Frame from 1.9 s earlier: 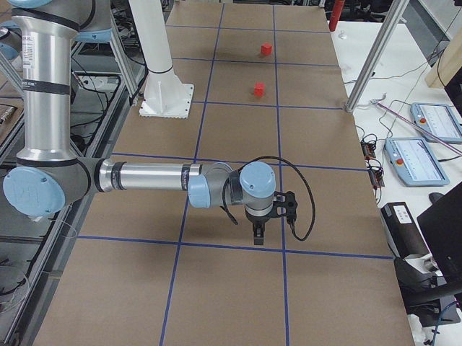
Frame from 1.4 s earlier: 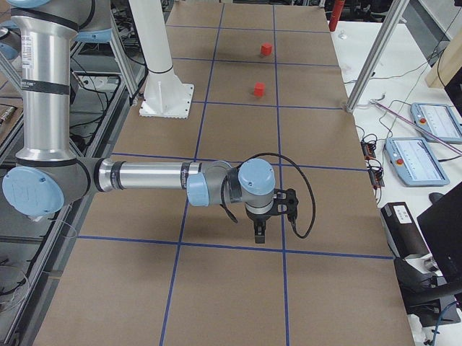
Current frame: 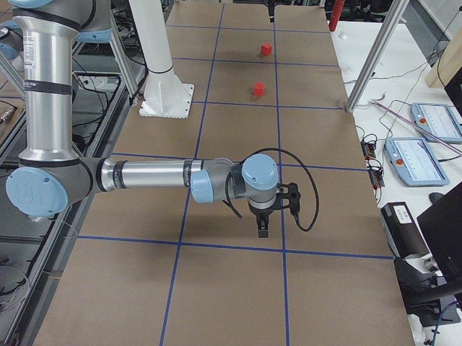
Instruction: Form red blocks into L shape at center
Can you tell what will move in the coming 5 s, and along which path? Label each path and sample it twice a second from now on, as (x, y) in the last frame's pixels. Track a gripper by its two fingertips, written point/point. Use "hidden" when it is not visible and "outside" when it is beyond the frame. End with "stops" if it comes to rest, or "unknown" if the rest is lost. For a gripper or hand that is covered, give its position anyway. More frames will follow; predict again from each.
red cube block: (259, 89) (259, 89) (259, 89) (259, 89) (259, 89) (259, 89) (261, 91) (264, 95) (266, 98) (266, 100) (266, 102)
robot's left gripper: (271, 16)/(271, 23) (262, 54)/(261, 62) (262, 74)/(261, 82) (260, 79)/(259, 87) (259, 82)/(257, 90) (258, 85)/(256, 93) (258, 88)/(257, 93) (261, 90)/(260, 96) (265, 96)/(265, 102) stops

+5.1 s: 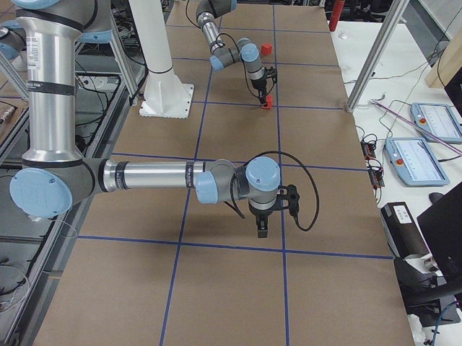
red cube block: hidden hidden hidden (247, 176) (247, 176) (247, 176) (247, 176) (247, 176) (249, 174) (251, 171) (251, 160)
robot's left gripper: (265, 100)/(265, 106) (263, 98)/(263, 108) (270, 88)/(270, 98) (275, 59)/(275, 66) (278, 31)/(278, 37) (280, 25)/(280, 32) stops
robot's right gripper: (260, 206)/(262, 231) (260, 206)/(262, 231) (265, 191)/(268, 215) (258, 165)/(260, 186) (250, 157)/(252, 175) (246, 160)/(248, 178) (244, 167)/(246, 184) (241, 168)/(243, 185) (242, 169)/(244, 181) (245, 171)/(246, 181) (253, 158)/(254, 168)

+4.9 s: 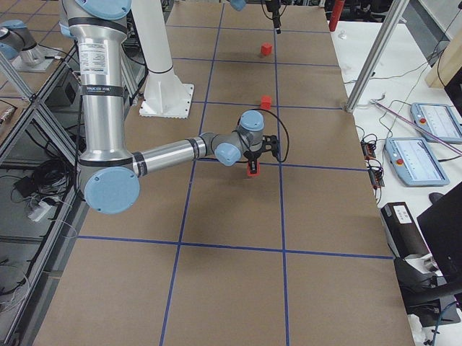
red cube block: (253, 169) (245, 135) (237, 101) (241, 95) (247, 95) (253, 96) (258, 100) stops
robot's left gripper: (278, 27)/(278, 34) (275, 26)/(274, 32) (273, 14)/(272, 20) stops
robot's right gripper: (252, 162)/(253, 172) (256, 137)/(258, 147) (237, 95)/(239, 103) (235, 83)/(236, 90) (245, 87)/(245, 94) (254, 93)/(253, 99) (258, 95)/(257, 102) (258, 97)/(257, 103) stops

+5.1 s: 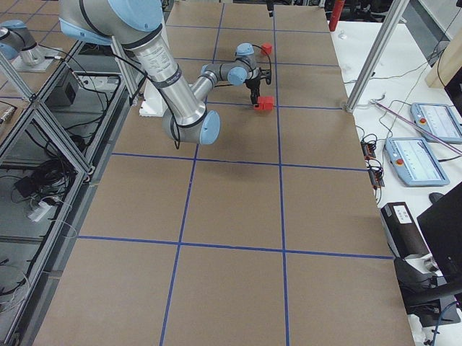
robot's left gripper: (271, 11)/(270, 17) (271, 11)/(270, 17) (268, 15)/(271, 20) (262, 31)/(268, 37) (263, 38)/(271, 43) (265, 41)/(273, 46) (264, 41)/(272, 47) (263, 43)/(271, 49) (263, 44)/(270, 50) (267, 44)/(272, 48) (276, 44)/(283, 47)
robot's right gripper: (258, 97)/(257, 106) (262, 93)/(260, 104) (269, 85)/(268, 97) (278, 80)/(278, 94) (280, 81)/(280, 95) (281, 82)/(281, 95) (281, 82)/(281, 96) (281, 83)/(281, 97) (281, 85)/(281, 99) (280, 86)/(280, 99) (279, 91)/(279, 105)

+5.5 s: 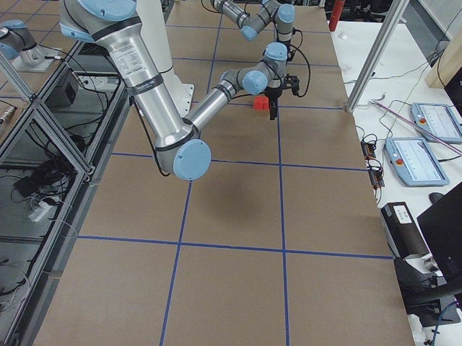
red cube block: hidden (281, 84) (278, 87) (275, 89) (273, 91) (271, 93) (270, 95) stops
robot's left gripper: (275, 64)/(283, 65) (273, 80)/(281, 82) (267, 86)/(276, 87) (267, 87)/(276, 88) (266, 88)/(275, 88) (264, 88)/(273, 88) (263, 89)/(272, 90) stops

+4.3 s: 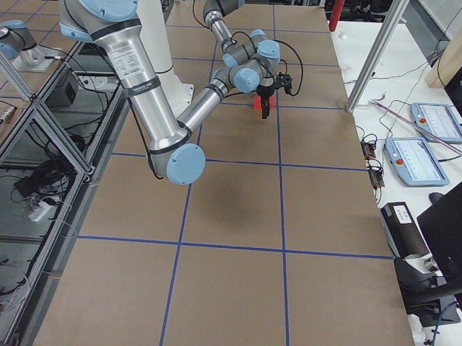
robot's left gripper: (261, 91)/(270, 91) (261, 91)/(270, 92) (261, 91)/(270, 92) (261, 91)/(270, 92) (261, 92)/(270, 92) (262, 92)/(271, 92) (262, 92)/(271, 92) (260, 91)/(273, 92) (259, 90)/(274, 92) (263, 86)/(278, 88) (269, 85)/(273, 86)

